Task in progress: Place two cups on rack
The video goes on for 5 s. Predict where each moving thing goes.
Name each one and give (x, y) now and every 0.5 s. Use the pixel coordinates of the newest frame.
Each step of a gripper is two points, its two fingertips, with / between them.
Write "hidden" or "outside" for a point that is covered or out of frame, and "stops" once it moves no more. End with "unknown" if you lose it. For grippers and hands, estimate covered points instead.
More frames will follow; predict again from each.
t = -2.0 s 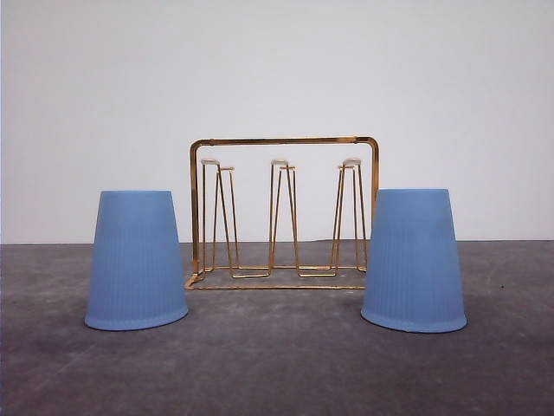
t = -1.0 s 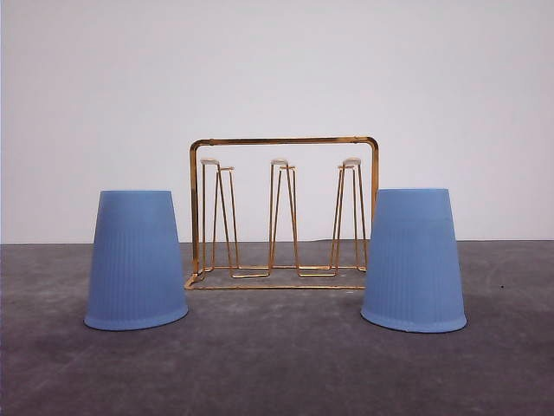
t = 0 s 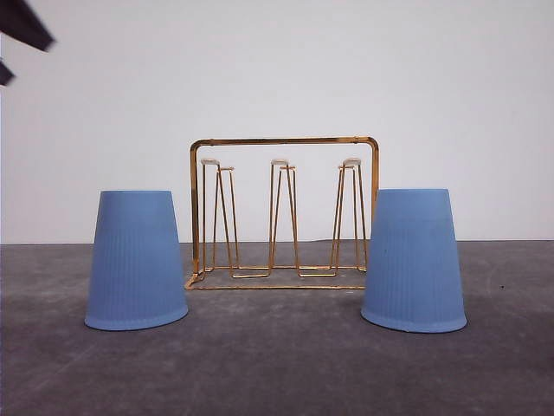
blue ribbed cup: (136, 262) (136, 262) (136, 262) (141, 218) (145, 173) (171, 154) (194, 150) (202, 205) stops
robot's left gripper: (23, 70)/(55, 42) (117, 171)/(159, 149) (134, 252)/(177, 244) (150, 250)/(171, 246) (154, 179)/(176, 172) (175, 64)/(196, 55) (197, 156)/(218, 151) (193, 213)/(233, 205) (143, 161)/(174, 147) (26, 193)/(66, 174) outside/(43, 158)
robot's right gripper: outside outside outside outside outside outside outside outside outside (486, 110)/(525, 131) (380, 207)/(423, 219)

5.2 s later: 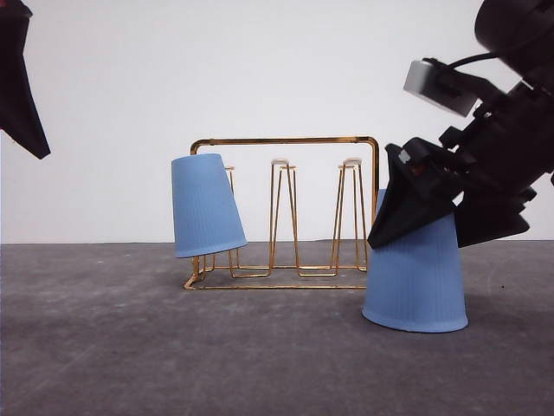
blue ribbed cup: (414, 262) (428, 156) (406, 172) (383, 189) (360, 205) stops
robot's left gripper: outside/(43, 158) (1, 179)/(45, 157) (5, 176)/(48, 155) (19, 166)/(61, 145) (21, 165)/(62, 144) (20, 166)/(62, 144) (20, 166)/(62, 145) (41, 157)/(41, 157) (41, 155)/(41, 155) outside outside
robot's right gripper: (380, 244)/(411, 251) (390, 159)/(417, 169) (350, 69)/(374, 79) (328, 176)/(360, 183) (326, 189)/(373, 199) (378, 137)/(426, 154) (440, 168)/(490, 187) (471, 177)/(474, 178) (468, 173)/(472, 174) stops

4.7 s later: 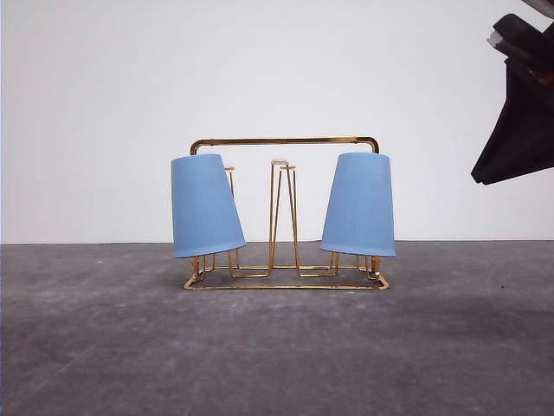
robot's right gripper: (468, 172)/(471, 174) (467, 170)/(470, 172) (455, 149)/(458, 151) outside outside stops

